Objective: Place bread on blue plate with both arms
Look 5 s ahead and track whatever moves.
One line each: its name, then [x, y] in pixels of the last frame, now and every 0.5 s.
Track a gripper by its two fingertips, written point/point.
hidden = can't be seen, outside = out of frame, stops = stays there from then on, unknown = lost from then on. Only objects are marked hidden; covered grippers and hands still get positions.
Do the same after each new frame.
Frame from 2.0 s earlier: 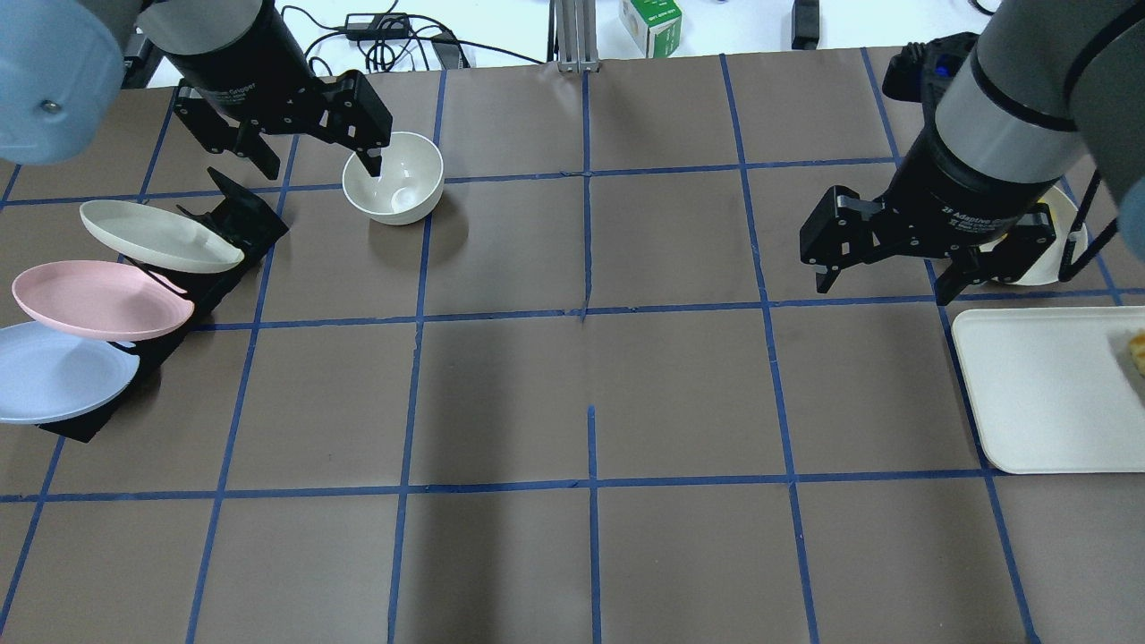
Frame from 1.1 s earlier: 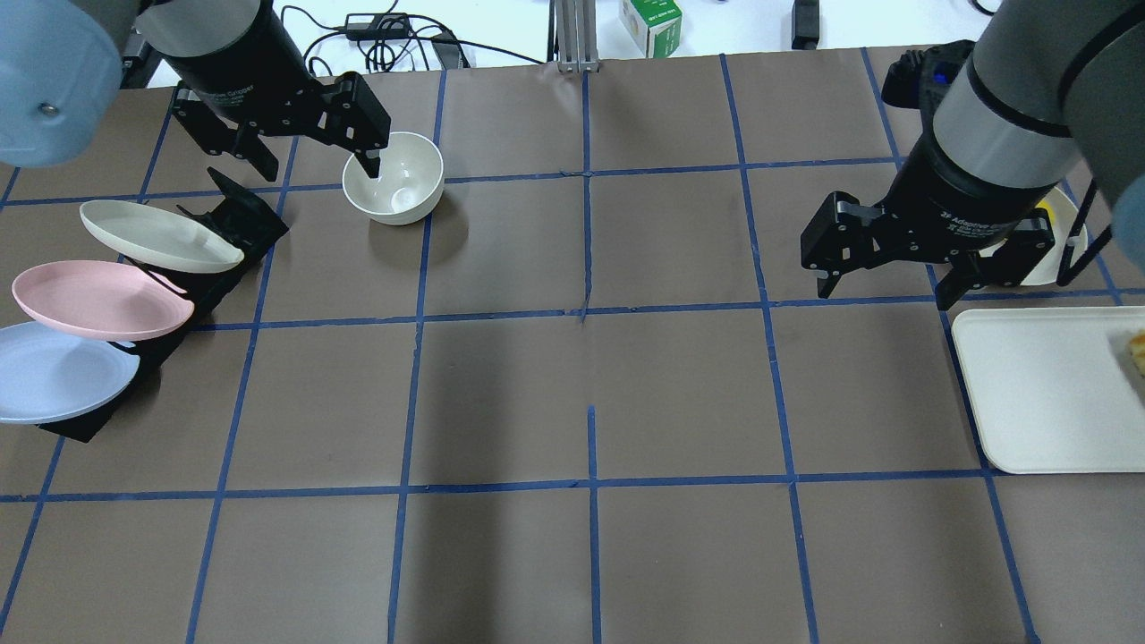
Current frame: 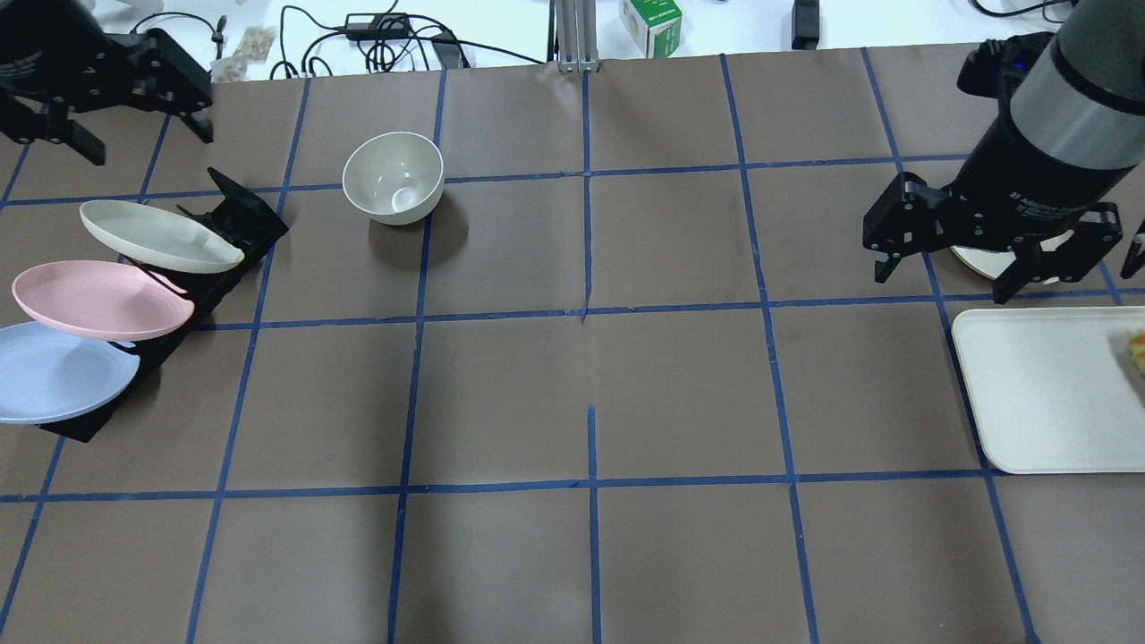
blue plate: [54, 372] [54, 372] [54, 372] [54, 372] [54, 372] [54, 372] [47, 365] [11, 342] hidden hidden hidden
ridged golden bread: [1140, 352] [1140, 352] [1140, 352] [1140, 352] [1140, 352] [1140, 352] [1140, 352] [1141, 348] [1141, 295] [1098, 273] [1027, 271]
robot's left gripper: [109, 164]/[207, 143] outside/[21, 191] outside outside outside outside outside outside outside outside [114, 243]/[114, 243]
robot's right gripper: [882, 275]/[992, 294] [949, 271]/[1057, 283] [1118, 280]/outside outside outside outside outside outside outside [1137, 284]/outside [1019, 270]/[1029, 269]

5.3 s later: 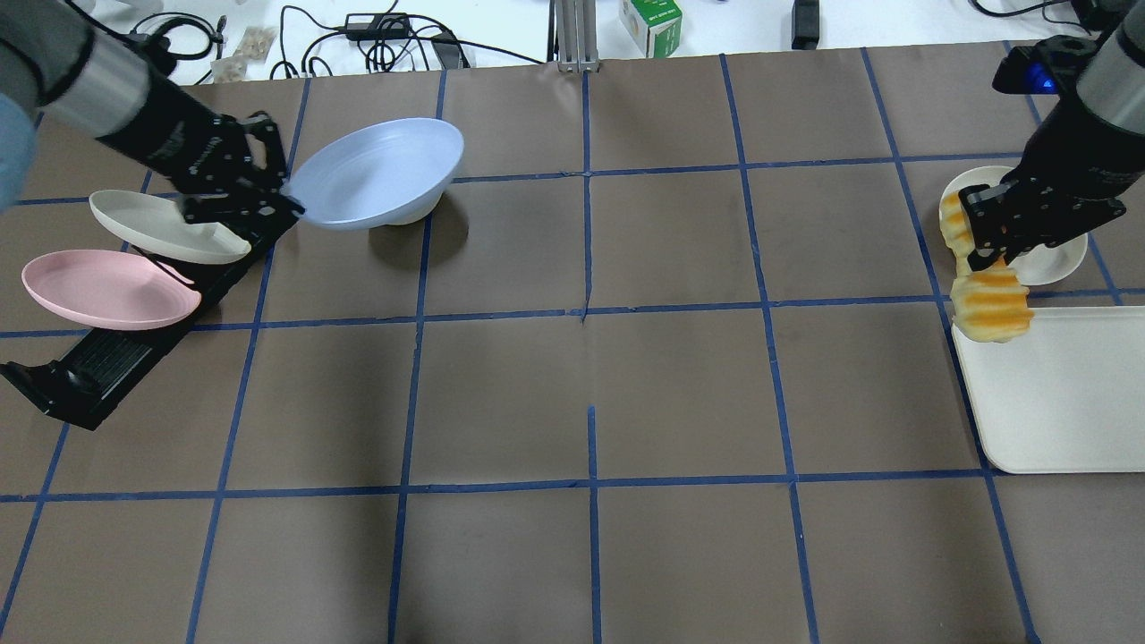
blue plate: [374, 173] [448, 219] [521, 264] [580, 301] stops
ridged golden bread: [982, 270] [916, 269] [849, 269] [772, 270] [667, 273] [605, 283] [578, 295] [574, 302] [584, 297] stops
robot's left gripper: [293, 220]/[293, 220] [469, 274]/[469, 274] [520, 330]/[520, 330] [512, 321]/[534, 298] [417, 252]/[476, 207] [320, 230]/[406, 212] [269, 232]/[360, 237] [269, 230]/[360, 236] [270, 227]/[360, 232] [280, 215]/[368, 220] [290, 191]/[377, 194]
robot's right gripper: [979, 268]/[990, 268] [905, 267]/[916, 268] [850, 272]/[860, 273] [772, 261]/[782, 262] [664, 258]/[673, 259] [597, 265]/[605, 265] [578, 283]/[585, 283] [572, 295]/[583, 296] [553, 286]/[602, 289] [559, 264]/[628, 269] [612, 199]/[691, 212]

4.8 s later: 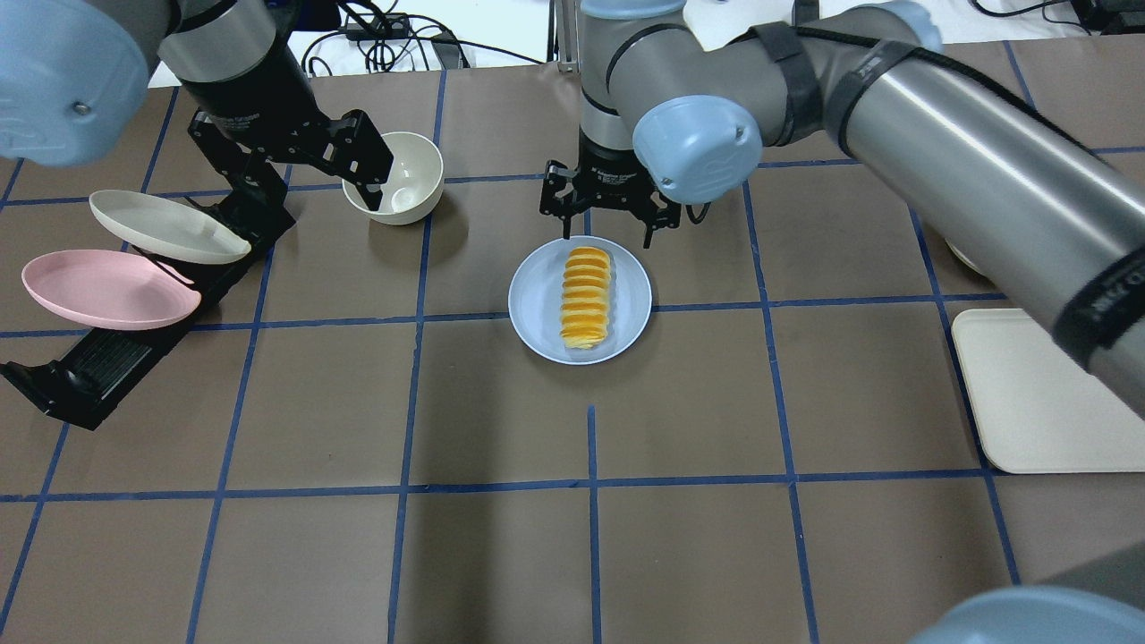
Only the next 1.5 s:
robot's left gripper: [289, 204]/[376, 208] [287, 187]/[376, 187] stops
robot's right gripper: [573, 237]/[646, 245] [679, 173]/[768, 186] [777, 200]/[877, 203] [798, 222]/[900, 223]

